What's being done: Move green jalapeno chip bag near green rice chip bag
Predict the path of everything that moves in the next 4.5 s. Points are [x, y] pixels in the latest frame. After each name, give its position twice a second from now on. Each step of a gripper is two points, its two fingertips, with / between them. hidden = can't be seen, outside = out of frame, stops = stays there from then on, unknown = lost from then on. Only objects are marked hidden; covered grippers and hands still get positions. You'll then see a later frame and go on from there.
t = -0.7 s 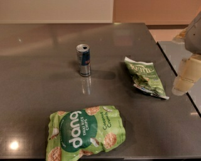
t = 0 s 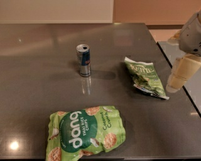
green Kettle jalapeno chip bag: [146, 78] [146, 78] [146, 78] [146, 78] [146, 78] [145, 77] [138, 75] [132, 78] [128, 81] [126, 84]
robot gripper with beige fingers: [170, 91]/[169, 42] [162, 92]/[161, 47] [154, 94]/[154, 53] [149, 96]/[150, 59] [145, 98]/[146, 66] [142, 90]/[143, 76] [139, 83]/[139, 76] [133, 81]/[134, 76] [129, 83]/[130, 78] [127, 86]/[127, 80]

